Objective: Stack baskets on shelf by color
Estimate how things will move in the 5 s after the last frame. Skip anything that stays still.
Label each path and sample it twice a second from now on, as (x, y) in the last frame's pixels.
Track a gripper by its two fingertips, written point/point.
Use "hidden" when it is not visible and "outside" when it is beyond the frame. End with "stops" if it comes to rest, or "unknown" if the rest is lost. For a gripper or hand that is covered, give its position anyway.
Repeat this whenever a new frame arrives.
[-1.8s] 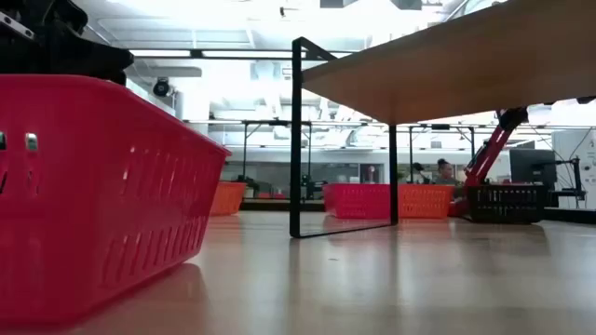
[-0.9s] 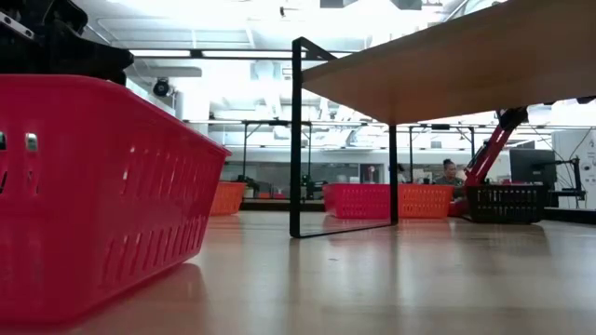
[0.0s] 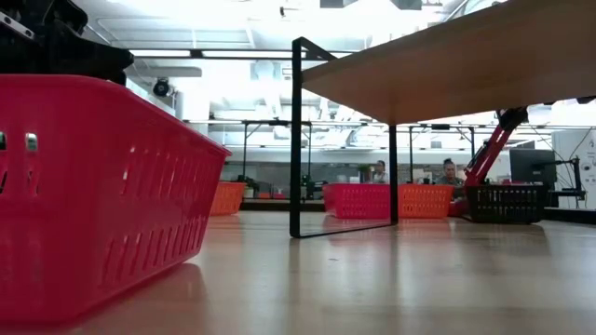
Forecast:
black plastic basket: (506, 204) (506, 204) (506, 204) (506, 204) (506, 204) (506, 204) (506, 204) (506, 204) (505, 194) (504, 178) (495, 135)
right gripper: outside outside outside outside outside (503, 84)/(526, 84) (510, 148)/(532, 148) (518, 184)/(529, 184) (516, 181)/(522, 181) (508, 160)/(513, 160) (501, 142)/(507, 142)

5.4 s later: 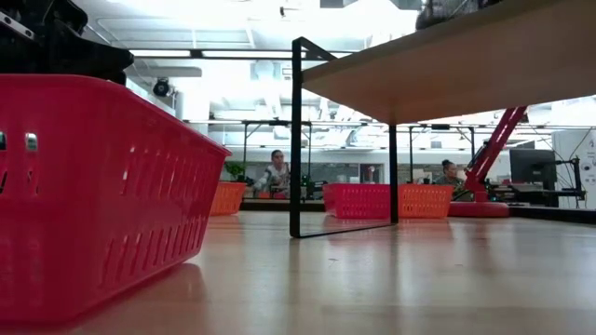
black plastic basket: (466, 17) (461, 1) hidden hidden hidden hidden hidden hidden hidden hidden hidden
left gripper: (132, 55)/(132, 61) (132, 55)/(132, 61) (132, 55)/(132, 61) (132, 55)/(132, 61) (132, 55)/(132, 61) (132, 55)/(132, 61) (132, 55)/(132, 61) (132, 55)/(132, 61) (132, 55)/(132, 61) (132, 55)/(132, 61) (122, 36)/(125, 41)
right gripper: outside outside outside outside outside outside outside outside outside (408, 34)/(419, 39) (384, 28)/(393, 25)

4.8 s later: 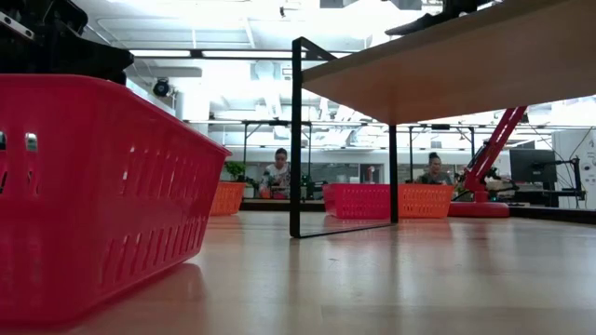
black plastic basket: hidden hidden hidden hidden hidden hidden hidden hidden hidden (224, 64) (263, 2)
left gripper: (132, 55)/(132, 61) (106, 6)/(114, 11) (158, 7)/(157, 21) (192, 62)/(178, 75) (201, 122)/(183, 131) (198, 171)/(177, 177) (183, 184)/(168, 186) (176, 189)/(171, 190) (201, 130)/(195, 133) (228, 38)/(224, 43) outside
right gripper: (385, 33)/(396, 38) (382, 22)/(390, 5) (380, 18)/(387, 0) (382, 25)/(384, 4) (388, 45)/(381, 14) (396, 56)/(380, 24) (397, 59)/(380, 27) (397, 57)/(381, 24) (395, 53)/(380, 22) (389, 39)/(378, 12) outside

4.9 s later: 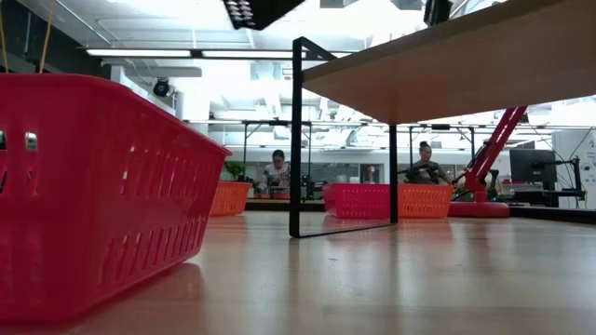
black plastic basket: (263, 2) hidden (414, 5) (399, 13) (400, 16) (402, 18) (409, 17) (426, 15) (464, 8) hidden hidden

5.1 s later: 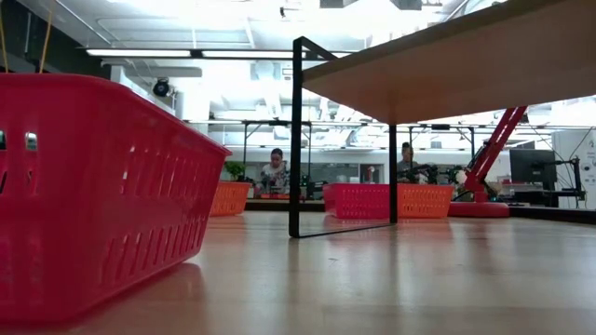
pink plastic basket: (88, 194) (88, 194) (88, 194) (88, 194) (88, 194) (88, 194) (89, 194) (90, 194) (92, 194) (99, 194) (105, 195)

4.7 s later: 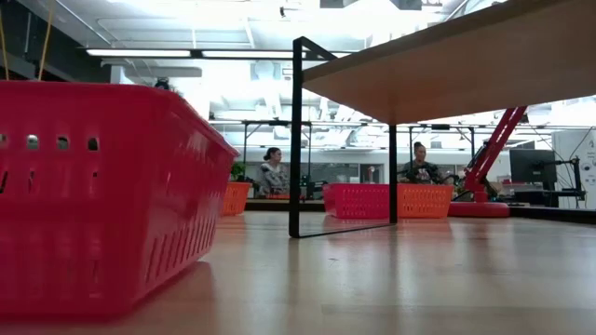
black plastic basket: hidden hidden hidden hidden (299, 12) (306, 14) (321, 5) (338, 3) hidden hidden hidden
left gripper: outside outside outside outside (260, 16)/(256, 22) (265, 16)/(262, 23) (279, 5)/(275, 11) (287, 0)/(283, 3) outside outside outside
right gripper: outside outside outside outside outside (364, 7)/(353, 0) (368, 8)/(361, 3) (376, 13)/(372, 9) outside outside outside

